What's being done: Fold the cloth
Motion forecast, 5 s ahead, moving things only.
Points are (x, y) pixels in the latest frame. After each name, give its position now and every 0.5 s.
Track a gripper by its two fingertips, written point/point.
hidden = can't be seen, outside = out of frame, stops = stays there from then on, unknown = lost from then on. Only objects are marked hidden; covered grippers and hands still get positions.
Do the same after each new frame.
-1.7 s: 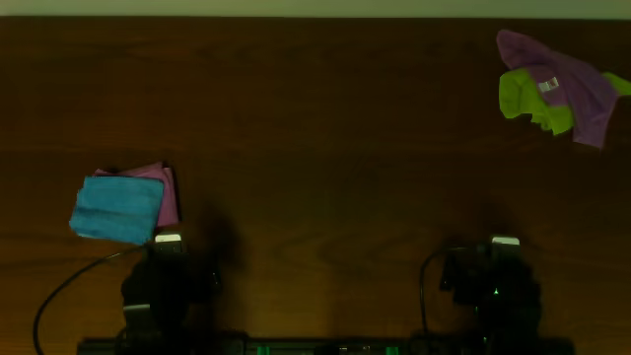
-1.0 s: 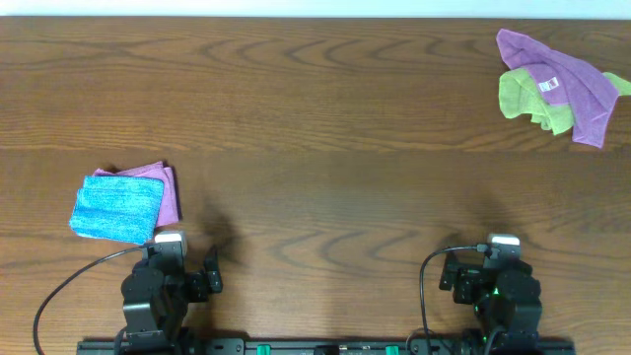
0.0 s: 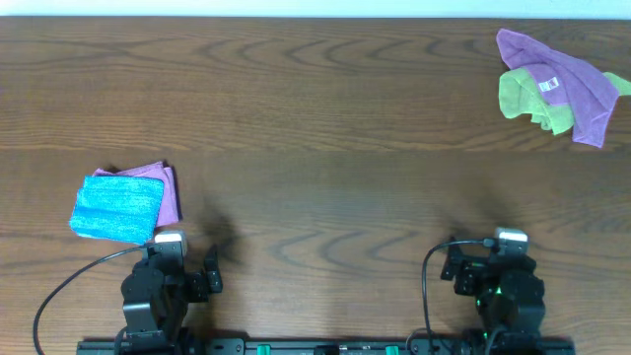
robot's right gripper: (453, 238)/(504, 246) (484, 216)/(536, 236) (522, 171)/(572, 199) (553, 118)/(603, 148) (574, 87)/(621, 114) (571, 86)/(619, 111) (570, 85)/(615, 112) (579, 67)/(624, 95) (570, 65)/(611, 91) (593, 66)/(629, 95) (573, 87)/(607, 116)

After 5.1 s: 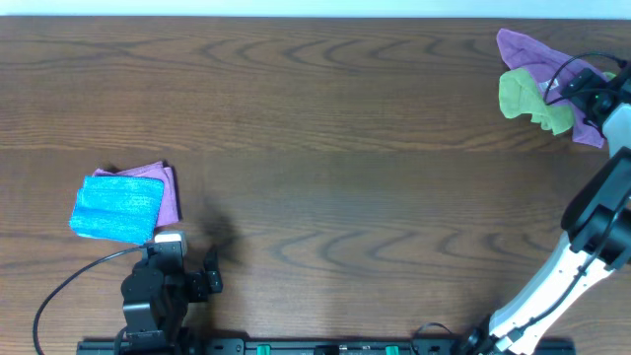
purple cloth with white tag: (566, 84) (566, 84) (565, 85) (558, 85) (538, 86) (460, 99) (376, 115) (327, 141) (326, 150) stops
robot's right gripper: (575, 85)/(606, 112) (568, 92)/(596, 116) (580, 104)/(580, 104) (587, 99)/(587, 99) (538, 88)/(538, 88) (439, 94)/(439, 94) (364, 110)/(364, 110) (301, 147)/(339, 137) (312, 148)/(358, 142) (353, 143)/(395, 147) (356, 176)/(391, 180)

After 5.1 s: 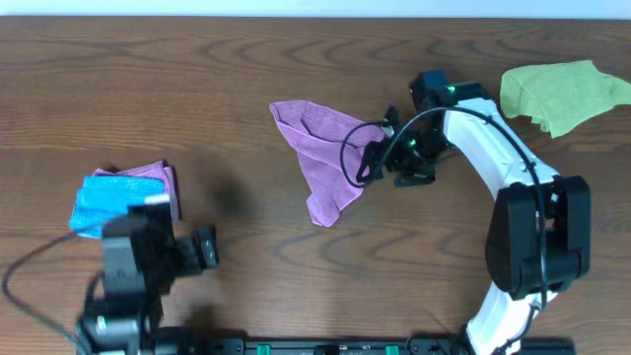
robot's left gripper: (166, 236)/(214, 228) (226, 174)/(258, 169) (249, 183)/(285, 176) (250, 173)/(285, 163) (252, 175)/(285, 160) (254, 175)/(284, 152) (254, 178)/(284, 155) (254, 178)/(284, 155) (254, 178)/(284, 155) (255, 178)/(284, 155) (268, 186)/(299, 164)
robot's right gripper: (358, 179)/(394, 184) (356, 177)/(387, 182) (351, 171)/(379, 176) (350, 159)/(375, 165) (349, 163)/(369, 171) (354, 166)/(366, 171) (353, 170)/(353, 170) (356, 162)/(372, 169) (351, 159)/(367, 164) (354, 165)/(354, 165) (370, 144)/(370, 144)

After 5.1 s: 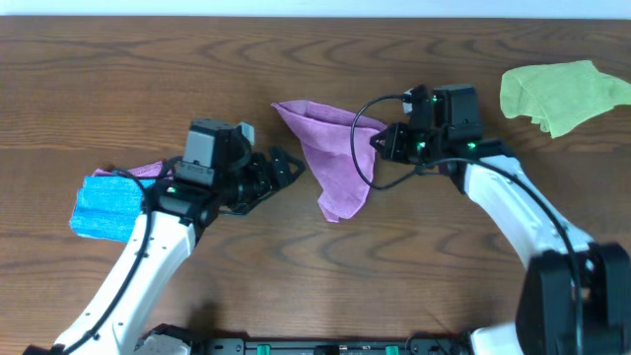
purple cloth with white tag: (333, 153) (347, 154) (359, 154) (351, 153) (334, 157) (329, 163) (324, 169) stops
robot's left gripper: (272, 189)/(303, 167) (294, 214)/(326, 188) (300, 215)/(333, 189) (277, 197)/(308, 172) (229, 180)/(256, 154) (211, 184)/(238, 159) (211, 186)/(237, 161) (210, 221)/(237, 191) (219, 248)/(245, 217) (224, 239)/(251, 216) (223, 234)/(251, 214)
robot's right gripper: (373, 141)/(373, 141) (399, 140)/(399, 140) (409, 140)/(409, 140) (364, 134)/(364, 134) (297, 162)/(297, 162) (251, 196)/(253, 195) (244, 204)/(268, 199) (334, 179)/(363, 190) (354, 224)/(385, 236) (345, 243)/(370, 259) (350, 234)/(370, 251)

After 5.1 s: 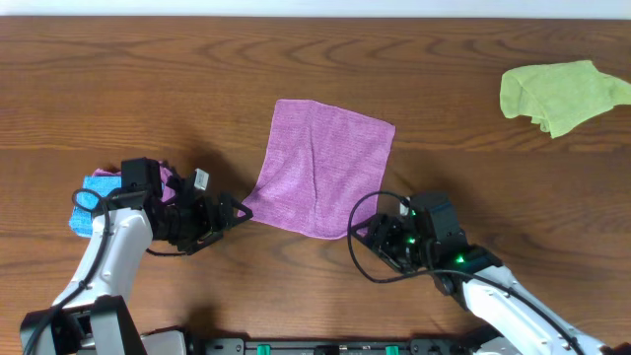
purple cloth with white tag: (324, 169) (324, 169) (324, 170) (326, 178) (328, 179) stops
robot's left gripper: (223, 234)/(251, 214) (223, 233)/(251, 214) (223, 233)/(250, 214) (223, 234)/(250, 215) (225, 240)/(254, 218) (239, 231)/(269, 207) (247, 235)/(273, 206) (265, 229)/(288, 202) (271, 225)/(271, 225) (271, 236)/(272, 236) (269, 257)/(270, 256)
robot's right gripper: (352, 230)/(371, 247) (353, 226)/(365, 238) (360, 233)/(360, 233) (370, 248)/(370, 248) (385, 243)/(385, 243) (385, 243)/(385, 243) (385, 242)/(385, 242) (384, 240)/(384, 240) (383, 240)/(383, 240) (385, 244)/(385, 244) (390, 257)/(390, 257)

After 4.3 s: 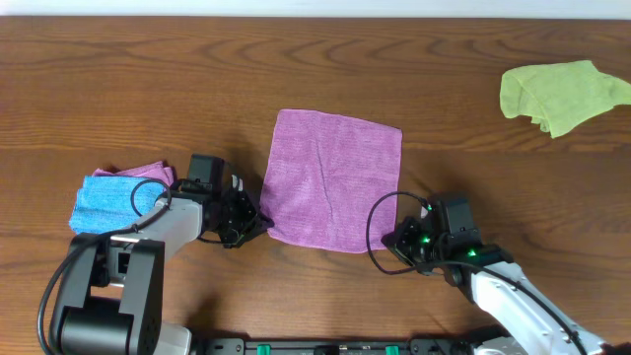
purple cloth with white tag: (331, 180) (331, 182) (330, 184) (329, 183) (329, 172) (330, 167) (331, 164) (331, 162) (330, 160) stops
robot's left gripper: (271, 226)/(272, 225) (271, 250)/(271, 250) (269, 246)/(269, 245) (265, 215)/(266, 214) (264, 188)/(264, 188) (271, 155)/(271, 154) (271, 149)/(271, 148) (266, 138)/(266, 137) (271, 144)/(272, 144) (270, 142)/(271, 142) (252, 141)/(266, 132)
robot's right gripper: (383, 240)/(383, 240) (390, 258)/(390, 258) (390, 249)/(390, 249) (393, 225)/(393, 225) (393, 204)/(393, 204) (401, 186)/(401, 186) (401, 169)/(401, 169) (396, 152)/(396, 152) (399, 152)/(399, 152) (398, 153)/(398, 153) (402, 148)/(412, 152)

